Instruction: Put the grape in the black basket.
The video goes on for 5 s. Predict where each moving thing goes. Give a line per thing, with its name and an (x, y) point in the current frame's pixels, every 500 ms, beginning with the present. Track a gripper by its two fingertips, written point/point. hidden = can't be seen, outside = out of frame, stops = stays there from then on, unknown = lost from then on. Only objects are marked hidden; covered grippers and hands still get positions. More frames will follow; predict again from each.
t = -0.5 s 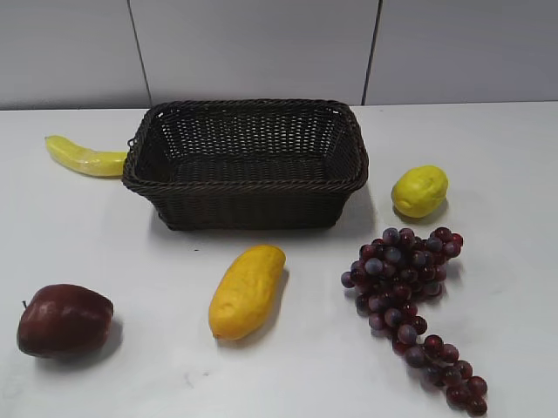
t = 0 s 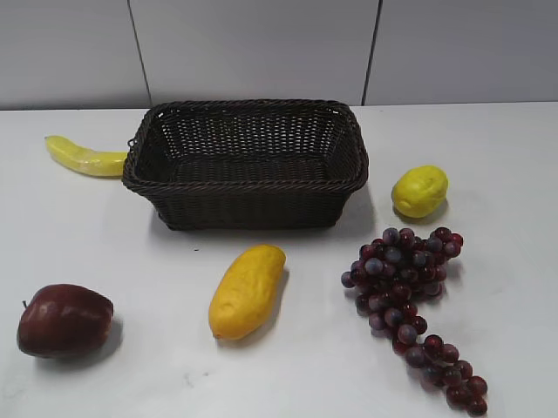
bunch of purple grapes: (412, 309) (412, 309) (412, 309) (412, 309) (412, 309) (412, 309) (412, 310) (413, 311) (411, 281) (404, 203) (398, 126)
robot's right gripper: outside outside outside outside outside (453, 255)/(497, 245) (394, 316)/(435, 304) (383, 334)/(421, 323) (389, 322)/(404, 318) (402, 291)/(413, 287) (415, 169)/(428, 166)

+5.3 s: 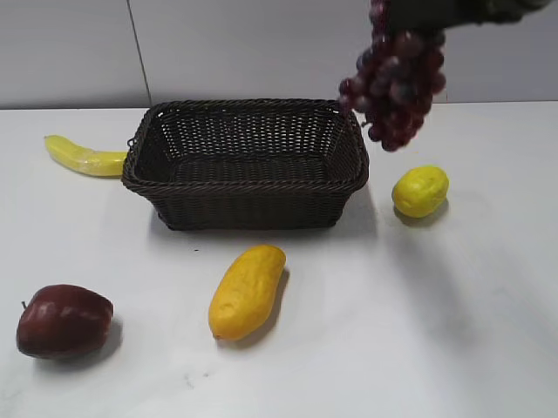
bunch of purple grapes: (394, 77) (326, 68) (277, 80) (284, 142) (275, 154) (262, 159) stops
robot's right gripper: (404, 17)/(418, 18) outside (272, 53)/(282, 54) (276, 131)/(286, 130) (272, 128)/(312, 126) (406, 89)/(450, 79) (518, 83)/outside outside outside/(210, 16) outside outside

